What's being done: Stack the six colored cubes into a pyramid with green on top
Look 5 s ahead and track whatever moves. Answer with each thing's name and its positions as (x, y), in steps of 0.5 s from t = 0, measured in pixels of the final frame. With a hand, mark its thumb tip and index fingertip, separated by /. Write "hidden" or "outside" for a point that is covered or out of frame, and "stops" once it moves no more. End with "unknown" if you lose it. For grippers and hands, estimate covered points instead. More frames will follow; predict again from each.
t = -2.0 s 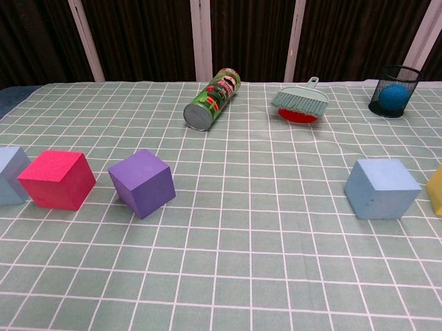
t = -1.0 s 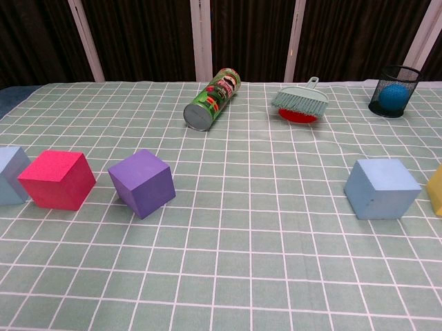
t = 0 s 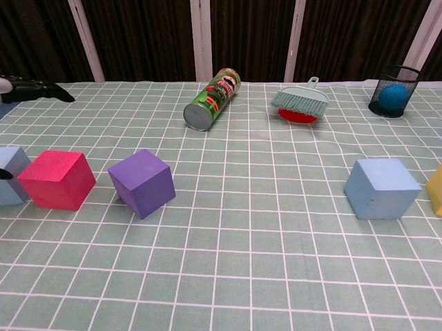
purple cube: (142, 183) (142, 183) (145, 182) (150, 177) (150, 173) (166, 161) (195, 146) (219, 146) (226, 146) (227, 150) (225, 152)
left robot hand: (12, 177)/(74, 101) (82, 190)/(140, 126) (132, 199)/(185, 140) (141, 195)/(190, 136) (136, 188)/(184, 129) (157, 175)/(194, 112) (195, 161)/(215, 94) (221, 159)/(233, 97) (231, 159)/(233, 98) (233, 163)/(231, 103) (231, 164)/(229, 107)

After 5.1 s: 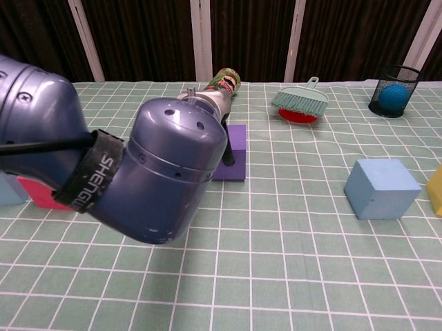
left robot hand: (231, 164)/(228, 107) (226, 166)/(224, 109) (222, 170)/(228, 112) (216, 170)/(222, 113) (210, 172)/(218, 115) (210, 175)/(221, 118) (213, 178)/(225, 121) (193, 171)/(208, 112) (167, 155)/(184, 94) (104, 151)/(139, 87) (47, 172)/(96, 109)

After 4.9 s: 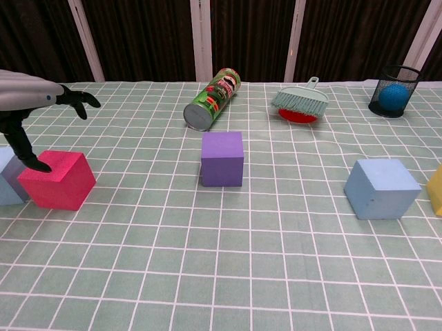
red cube: (58, 180) (58, 180) (58, 180) (61, 175) (89, 163) (134, 158) (162, 156) (172, 148) (180, 142) (171, 149) (158, 151)
left robot hand: (50, 170)/(99, 106) (32, 180)/(84, 118) (39, 190)/(90, 130) (49, 184)/(97, 126) (82, 171)/(121, 114) (132, 166)/(163, 111) (169, 167)/(193, 113) (179, 158)/(202, 103) (188, 153)/(204, 93) (178, 159)/(189, 99) (164, 161)/(178, 101)

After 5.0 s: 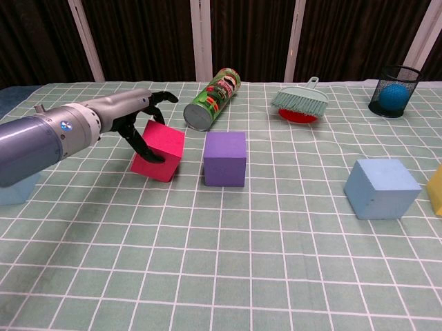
red cube: (158, 151) (142, 156) (137, 156) (146, 154) (169, 154) (178, 158) (181, 158) stops
left robot hand: (164, 161)/(178, 101) (146, 165)/(161, 105) (135, 168)/(153, 108) (144, 161)/(157, 105) (167, 161)/(181, 104) (177, 165)/(192, 107) (181, 165)/(197, 108) (184, 166)/(198, 108) stops

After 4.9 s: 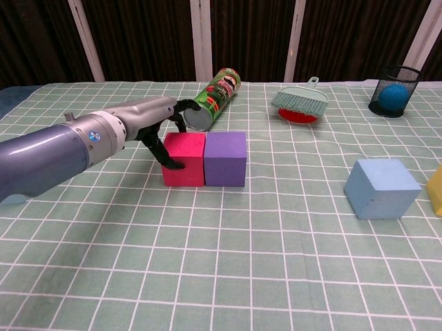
light blue cube: (382, 189) (382, 189) (382, 189) (382, 189) (382, 189) (382, 189) (382, 189) (382, 189) (382, 189) (369, 186) (339, 173)
left robot hand: (184, 167)/(200, 110) (187, 167)/(202, 110) (183, 174)/(202, 113) (174, 161)/(191, 98) (125, 131)/(145, 57) (42, 117)/(63, 26) (17, 102)/(34, 17) (15, 98)/(29, 17) (16, 100)/(30, 19) (16, 97)/(30, 17) (15, 95)/(28, 15)
right robot hand: outside outside outside outside outside outside (431, 207)/(385, 137) (408, 202)/(369, 138) (396, 203)/(360, 143) (376, 198)/(346, 136) (344, 183)/(322, 125)

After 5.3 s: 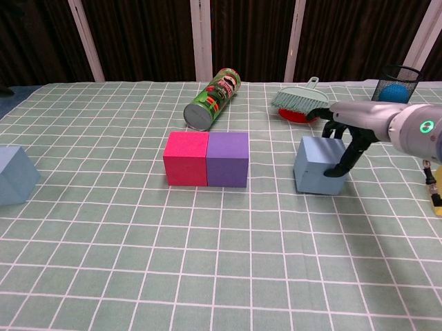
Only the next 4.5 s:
light blue cube: (321, 165) (306, 162) (295, 159) (291, 158) (285, 160) (276, 161) (272, 161) stops
right robot hand: (325, 174)/(307, 119) (308, 170)/(291, 117) (296, 167)/(279, 114) (291, 167)/(276, 114) (284, 168)/(270, 115) (275, 169)/(262, 116) (270, 170)/(259, 117) (270, 170)/(259, 117) stops

